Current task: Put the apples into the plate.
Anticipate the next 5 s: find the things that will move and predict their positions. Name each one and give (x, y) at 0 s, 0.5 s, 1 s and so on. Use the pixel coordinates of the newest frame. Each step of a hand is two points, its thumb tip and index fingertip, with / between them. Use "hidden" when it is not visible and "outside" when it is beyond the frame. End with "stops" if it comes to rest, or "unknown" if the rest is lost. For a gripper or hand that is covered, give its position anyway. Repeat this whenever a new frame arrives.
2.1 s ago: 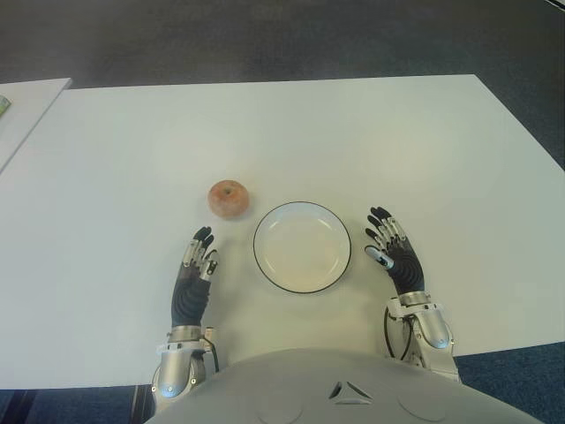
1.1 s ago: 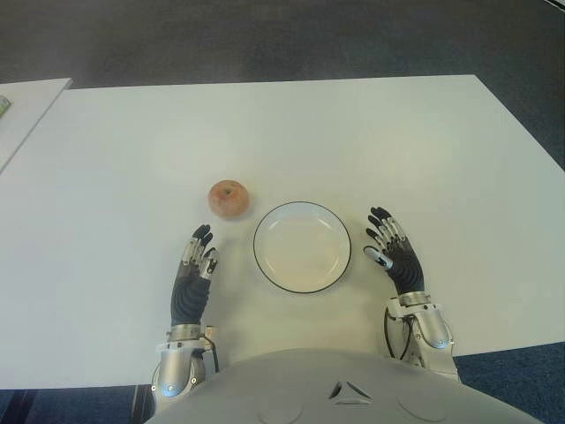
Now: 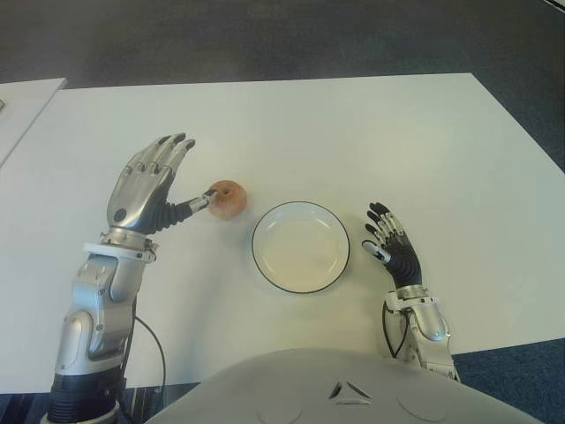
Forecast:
red apple: (229, 200) (229, 200) (229, 200) (229, 200) (229, 200) (229, 200) (229, 200) (229, 200) (229, 197) (229, 194) (230, 188)
left robot hand: (215, 191)/(193, 141) (225, 193)/(212, 146) (234, 196)/(229, 152) (240, 204)/(237, 163) (245, 211)/(242, 173) (245, 214)/(244, 176) (246, 214)/(243, 177) (246, 214)/(243, 177) (247, 211)/(242, 174) (249, 211)/(242, 170) (252, 205)/(245, 163)
right robot hand: (364, 243)/(378, 204) (364, 242)/(379, 203) (365, 241)/(380, 202) (365, 241)/(381, 202) (367, 242)/(382, 203) (368, 242)/(383, 203) (369, 243)/(384, 204) (369, 245)/(384, 205) (370, 245)/(385, 206) (373, 246)/(387, 207) (376, 251)/(388, 211)

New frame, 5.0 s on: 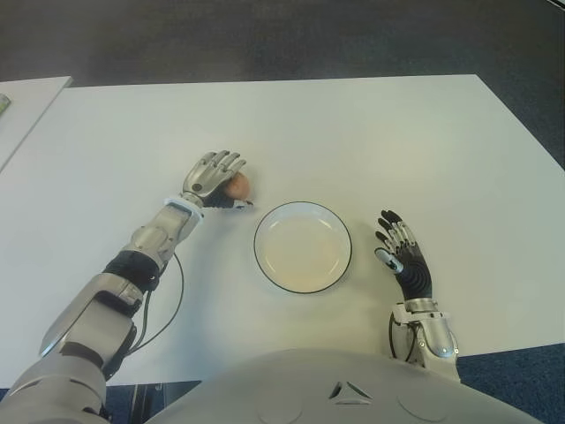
red apple: (230, 188) (230, 186) (230, 184) (233, 187) (236, 191) (249, 188) (249, 181) (251, 180) (277, 207) (301, 228) (311, 243)
white plate with dark rim: (302, 247) (302, 247) (302, 247) (302, 247) (302, 247) (314, 258) stops
left robot hand: (252, 205)/(245, 163) (252, 203)/(244, 164) (253, 202)/(242, 166) (256, 206)/(246, 170) (259, 209)/(250, 174) (271, 212)/(264, 169) (271, 208)/(265, 159) (273, 209)/(269, 157) (295, 240)/(297, 187) (316, 262)/(321, 208) (324, 277)/(332, 223)
right robot hand: (376, 251)/(388, 211) (382, 254)/(392, 213) (387, 256)/(396, 215) (391, 255)/(400, 213) (395, 254)/(404, 212) (393, 251)/(404, 210) (393, 248)/(405, 209) (392, 246)/(405, 208) (390, 245)/(404, 207) (387, 244)/(402, 207) (386, 243)/(399, 206)

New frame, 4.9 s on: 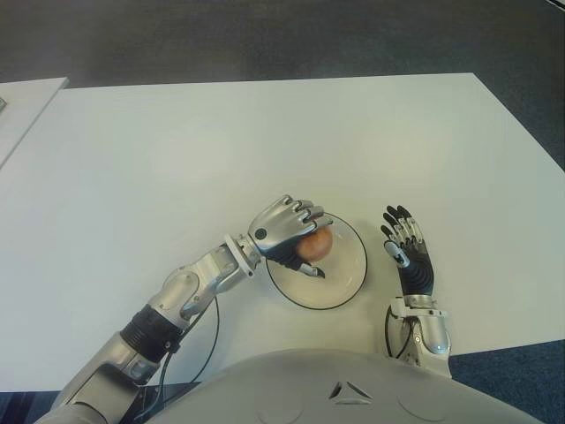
red apple: (312, 242) (310, 247) (309, 248) (307, 246) (306, 248) (302, 249) (295, 248) stops
left robot hand: (324, 276)/(332, 223) (323, 280)/(331, 229) (322, 281)/(328, 230) (321, 279)/(326, 227) (321, 281)/(333, 223) (320, 277)/(335, 216) (322, 275)/(336, 213) (322, 271)/(334, 210) (301, 231)/(293, 176) (243, 204)/(235, 177) (229, 212)/(215, 191)
right robot hand: (386, 243)/(399, 206) (384, 244)/(398, 206) (383, 244)/(398, 206) (381, 244)/(398, 205) (380, 243)/(397, 203) (378, 242)/(396, 202) (377, 241)/(394, 202) (376, 241)/(394, 201) (378, 240)/(392, 201) (376, 240)/(390, 201) (374, 238)/(386, 200)

